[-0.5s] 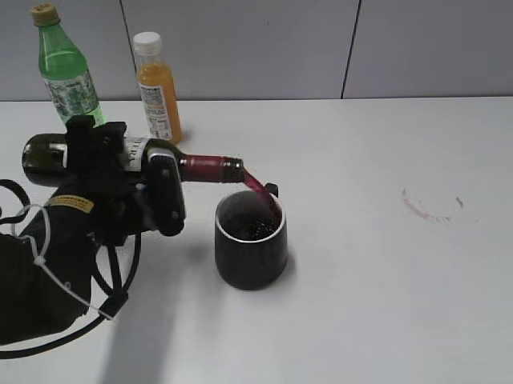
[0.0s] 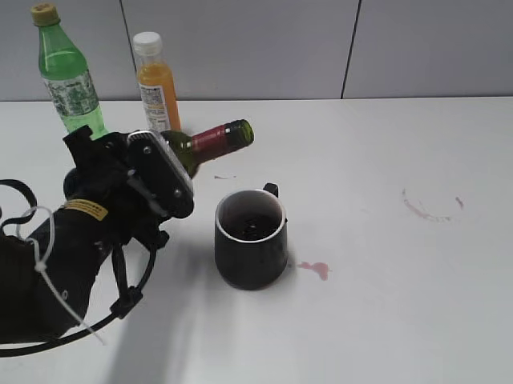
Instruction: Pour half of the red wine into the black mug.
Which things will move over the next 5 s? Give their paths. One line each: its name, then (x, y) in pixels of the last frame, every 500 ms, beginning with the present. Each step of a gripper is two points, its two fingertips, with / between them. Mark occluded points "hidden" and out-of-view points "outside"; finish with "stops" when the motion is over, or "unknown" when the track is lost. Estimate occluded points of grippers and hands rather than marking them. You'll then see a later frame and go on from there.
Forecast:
dark red wine bottle: (149, 162) (134, 149) (119, 136) (148, 78) (186, 85) (204, 104) (205, 111) stops
robot's left gripper: (135, 140)/(158, 178) (131, 179)/(168, 204) (132, 144)/(157, 169) (166, 67)/(186, 91) (214, 74)/(233, 95) (217, 104)/(236, 121) (218, 108)/(237, 125) (215, 73)/(238, 93) outside/(210, 9) outside outside

